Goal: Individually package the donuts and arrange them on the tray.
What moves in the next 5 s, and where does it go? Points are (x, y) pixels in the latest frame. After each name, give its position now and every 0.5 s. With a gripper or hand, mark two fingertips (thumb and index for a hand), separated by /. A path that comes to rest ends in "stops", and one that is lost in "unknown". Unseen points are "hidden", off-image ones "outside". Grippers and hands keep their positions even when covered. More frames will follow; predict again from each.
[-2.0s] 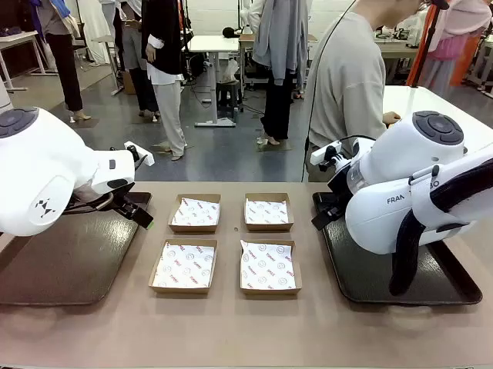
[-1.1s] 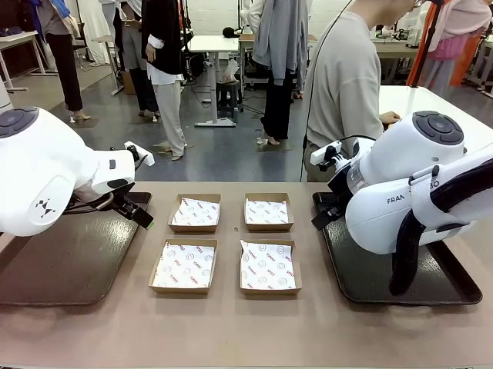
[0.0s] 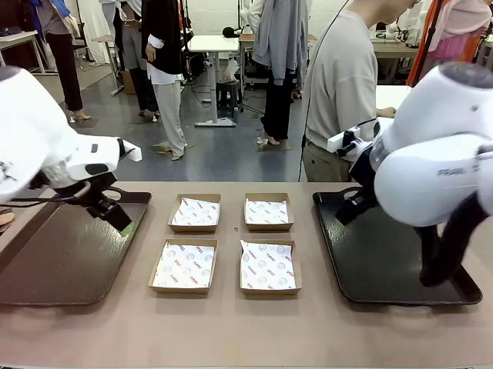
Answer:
small black serving tray: hidden (389, 118) (369, 121) (325, 121) (273, 126) (243, 131) (234, 143) (228, 150) (223, 154) (229, 149) (241, 144)
chocolate donut with nut sprinkles: hidden (375, 110) (348, 112) (303, 111) (257, 113) (231, 118) (221, 128) (211, 135) (205, 140) (210, 135) (221, 131)
red glazed donut: hidden hidden (361, 121) (307, 120) (253, 122) (222, 128) (211, 141) (204, 148) (199, 154) (204, 149) (216, 145)
yellow sprinkled donut: hidden (391, 111) (369, 110) (333, 113) (288, 116) (264, 121) (257, 132) (250, 136) (244, 140) (248, 135) (258, 131)
dark donut with purple and white sprinkles: hidden hidden hidden (340, 122) (288, 127) (258, 132) (251, 146) (248, 151) (244, 154) (249, 150) (260, 146)
hand on the left: outside outside (332, 118)/(330, 127) (283, 112)/(278, 120) (233, 112)/(227, 119) (204, 119)/(196, 125) (189, 130)/(182, 136) (177, 139)/(171, 145) (171, 144)/(165, 151) (177, 140)/(171, 147) (188, 136)/(183, 143)
hand on the right: (389, 116)/(396, 114) (387, 105)/(398, 103) (391, 106)/(399, 107) (362, 118)/(368, 123) (316, 124)/(321, 129) (292, 129)/(297, 135) (290, 141)/(294, 147) (285, 145)/(291, 150) (279, 147)/(285, 152) (284, 142)/(289, 147) (294, 138)/(299, 143)
robot's left gripper: (125, 233)/(99, 214) (95, 228)/(67, 209) (106, 226)/(78, 213) (92, 186)/(81, 210) (47, 175)/(48, 212) (10, 183)/(11, 221) (2, 187)/(3, 226) stops
robot's right gripper: (369, 205)/(342, 224) (397, 206)/(366, 228) (387, 210)/(356, 224) (412, 205)/(406, 187) (454, 204)/(480, 169) (471, 236)/(484, 201) (477, 239)/(489, 204) stops

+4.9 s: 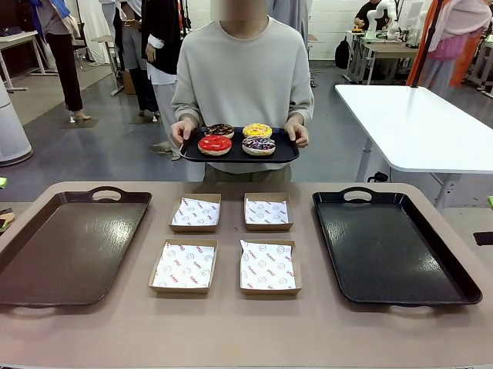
robot's right gripper: (477, 239)/(489, 205) (477, 239)/(489, 205) (445, 213)/(437, 179) (363, 212)/(326, 192) (330, 238)/(290, 230) (325, 248)/(286, 240) (324, 247)/(285, 240) (326, 257)/(286, 251) (317, 270)/(279, 266) (301, 272)/(286, 271) (296, 274)/(292, 273)

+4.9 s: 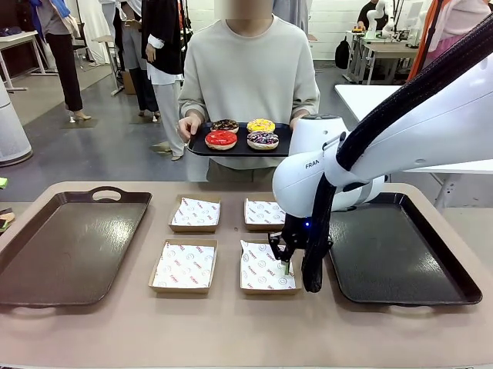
small black serving tray: (244, 139) (244, 139) (243, 138) (244, 140) (244, 143) (244, 146) (243, 147) (244, 148) (246, 148) (234, 149) (231, 149)
chocolate donut with nut sprinkles: (225, 126) (225, 127) (224, 125) (224, 128) (225, 131) (228, 131) (242, 123) (260, 148) (268, 161) (270, 158) (324, 158)
red glazed donut: (221, 140) (221, 141) (220, 139) (221, 142) (222, 145) (222, 148) (220, 150) (221, 150) (223, 151) (211, 149) (209, 149)
yellow sprinkled donut: (261, 126) (261, 126) (260, 125) (261, 127) (261, 129) (261, 132) (260, 132) (261, 133) (261, 135) (251, 136) (249, 137)
dark donut with purple and white sprinkles: (263, 140) (263, 141) (262, 139) (262, 142) (263, 144) (263, 146) (262, 148) hidden (264, 148) (253, 149) (251, 149)
paper-lined cardboard box: (270, 268) (268, 268) (267, 254) (267, 222) (268, 189) (268, 163) (269, 163) (269, 164) (269, 165) (271, 161) (329, 161)
hand on the left: (193, 132)/(189, 140) (194, 133)/(190, 141) (193, 131)/(189, 138) (209, 130)/(204, 138) (225, 130)/(220, 137) (240, 127)/(236, 135) (255, 119)/(250, 125) (274, 137)/(270, 147) (221, 115)/(211, 126) (191, 139)/(183, 145) (184, 143)/(176, 148)
hand on the right: (296, 133)/(301, 140) (296, 133)/(301, 140) outside outside outside outside outside outside outside outside (284, 142)/(290, 148)
robot's left gripper: (4, 188)/(4, 226) (4, 188)/(4, 226) (4, 188)/(4, 226) (4, 188)/(4, 226) (4, 188)/(4, 226) (4, 188)/(4, 226) (4, 188)/(4, 226) (4, 188)/(4, 226) (4, 188)/(4, 226) (4, 188)/(5, 226) (44, 171)/(27, 205)
robot's right gripper: (295, 273)/(294, 273) (294, 273)/(294, 273) (296, 252)/(295, 252) (303, 171)/(303, 171) (296, 162)/(295, 162) (296, 161)/(295, 161) (296, 161)/(295, 161) (296, 161)/(295, 161) (296, 161)/(295, 161) (296, 160)/(296, 160) (353, 154)/(352, 154)

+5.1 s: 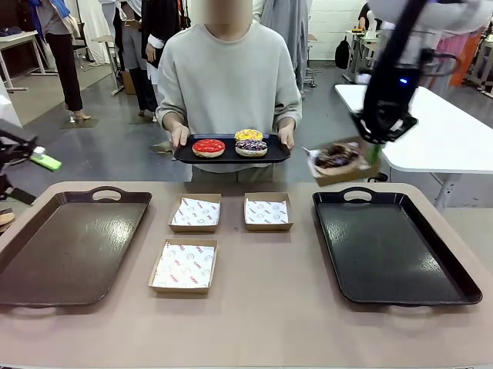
small black serving tray: (231, 148) (236, 145) (246, 144) (249, 143) stops
chocolate donut with nut sprinkles: (337, 158) (370, 209) (361, 218) (360, 219) (361, 219) (361, 218) (362, 228) (365, 248) (364, 256) (364, 261) (364, 262)
red glazed donut: (209, 148) (213, 145) (223, 144) (226, 143) stops
yellow sprinkled donut: (249, 137) (252, 134) (262, 132) (265, 132) stops
dark donut with purple and white sprinkles: (251, 148) (255, 145) (265, 145) (267, 144) stops
paper-lined cardboard box: (344, 161) (376, 210) (366, 220) (365, 222) (365, 221) (366, 221) (367, 230) (370, 250) (369, 259) (371, 265) (371, 265)
hand on the left: (183, 143)/(176, 148) (187, 139)/(180, 145) (198, 138)/(190, 143) (201, 137)/(193, 142) stops
hand on the right: (284, 142)/(290, 148) (287, 139)/(293, 145) (298, 139)/(303, 145) (300, 139)/(306, 145) stops
robot's left gripper: (55, 170)/(34, 202) (120, 191)/(83, 207) (152, 225)/(111, 226) (168, 254)/(129, 252) (176, 261)/(137, 260) (175, 261)/(137, 260) (172, 262)/(134, 261) (172, 269)/(134, 267) (174, 266)/(136, 264) (163, 270)/(155, 270) (164, 268)/(155, 268)
robot's right gripper: (371, 161)/(370, 161) (407, 208)/(406, 208) (393, 223)/(393, 223) (395, 220)/(395, 220) (395, 221)/(395, 220) (395, 221)/(395, 221) (396, 231)/(395, 230) (401, 251)/(400, 251) (398, 258)/(397, 258) (413, 256)/(384, 255) (417, 255)/(382, 253)

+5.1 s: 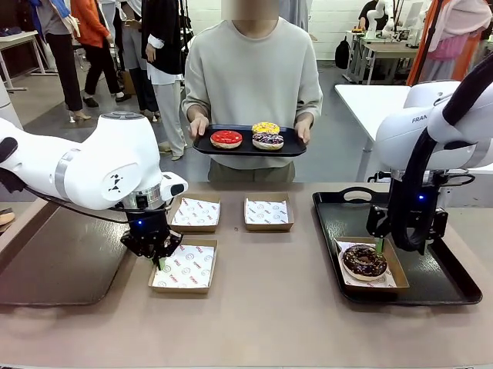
red glazed donut: (226, 139) (226, 138) (225, 138) (226, 138) (226, 139) (226, 139) (230, 127) (228, 146) (227, 165) (221, 170) (215, 172)
paper-lined cardboard box: (184, 267) (185, 262) (191, 230) (206, 186) (219, 168) (221, 168) (222, 167) (222, 168) (222, 170) (216, 171) (209, 171)
hand on the left: (201, 134)/(194, 139) (201, 132)/(194, 138) (202, 131)/(194, 137) (203, 129)/(194, 134) (214, 126)/(208, 132) (242, 125)/(237, 130) (243, 126)/(236, 129) (244, 133)/(238, 138) (245, 140)/(240, 147) (230, 141)/(224, 147) (210, 140)/(203, 145)
robot's left gripper: (163, 267)/(157, 267) (161, 264)/(161, 264) (162, 225)/(161, 225) (183, 177)/(183, 178) (195, 163)/(195, 163) stops
robot's right gripper: (420, 253)/(381, 251) (422, 247)/(381, 244) (446, 224)/(408, 201) outside/(490, 169) outside outside stops

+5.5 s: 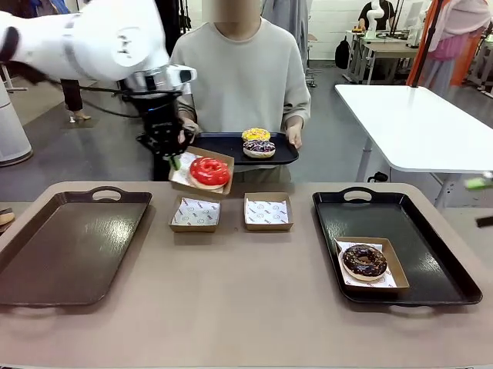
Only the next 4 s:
small black serving tray: (241, 148) (242, 147) (242, 146) (243, 144) (244, 142) (245, 141) (243, 140) stops
red glazed donut: (209, 173) (176, 190) (143, 206) (117, 220) (115, 223) (107, 229) (74, 249) stops
dark donut with purple and white sprinkles: (259, 148) (260, 147) (261, 146) (262, 144) (263, 143) (263, 141) (262, 141) (260, 140) (258, 138)
paper-lined cardboard box: (202, 172) (168, 189) (134, 206) (107, 220) (104, 222) (96, 228) (62, 248) stops
hand on the left: (191, 140)/(182, 143) (192, 139)/(184, 142) (193, 138)/(186, 142) (194, 136)/(187, 141) (195, 135)/(189, 139) (196, 133)/(189, 137) (195, 131)/(188, 136) (194, 131)/(187, 136) (192, 129)/(185, 133)
robot's left gripper: (173, 168)/(173, 168) (120, 200)/(119, 201) (87, 215)/(86, 216) (78, 217)/(77, 217) (78, 217)/(77, 217) (67, 225)/(66, 225) (33, 245)/(33, 245) (29, 244)/(28, 244) (29, 244)/(29, 244)
robot's right gripper: (469, 218)/(456, 183) (366, 183)/(340, 155) (335, 200)/(302, 183) (327, 204)/(295, 187) (329, 203)/(296, 187) (325, 199)/(291, 187) (303, 187)/(271, 181) (304, 181)/(272, 177) (309, 182)/(278, 178)

